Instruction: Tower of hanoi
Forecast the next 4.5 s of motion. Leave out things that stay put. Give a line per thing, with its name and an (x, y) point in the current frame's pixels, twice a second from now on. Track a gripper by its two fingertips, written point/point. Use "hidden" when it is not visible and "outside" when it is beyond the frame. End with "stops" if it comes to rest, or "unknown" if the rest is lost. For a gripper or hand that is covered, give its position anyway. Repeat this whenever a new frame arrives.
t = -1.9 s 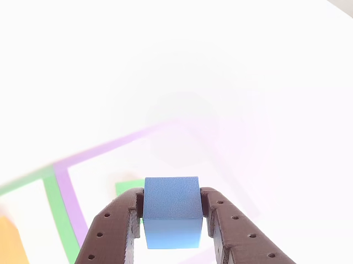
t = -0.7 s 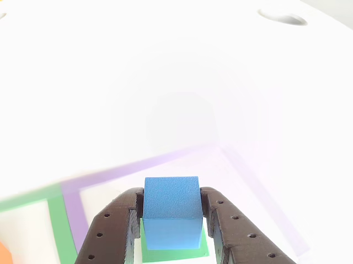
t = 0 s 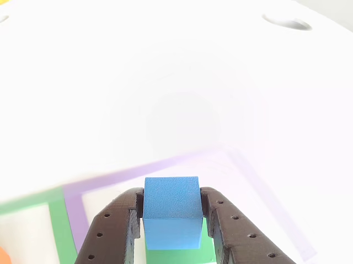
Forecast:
small blue cube: (172, 213) (172, 213) (163, 216) (172, 243) (207, 246) (244, 211) (281, 176) (307, 173) (329, 172) (346, 164)
black robot gripper: (141, 189)/(203, 189) (141, 189)/(203, 189) (94, 192)/(202, 189) (93, 193)/(202, 189) (114, 191)/(202, 189) (87, 193)/(202, 189) (59, 195)/(202, 189) (31, 200)/(202, 189) (17, 203)/(202, 189) (18, 203)/(202, 189)

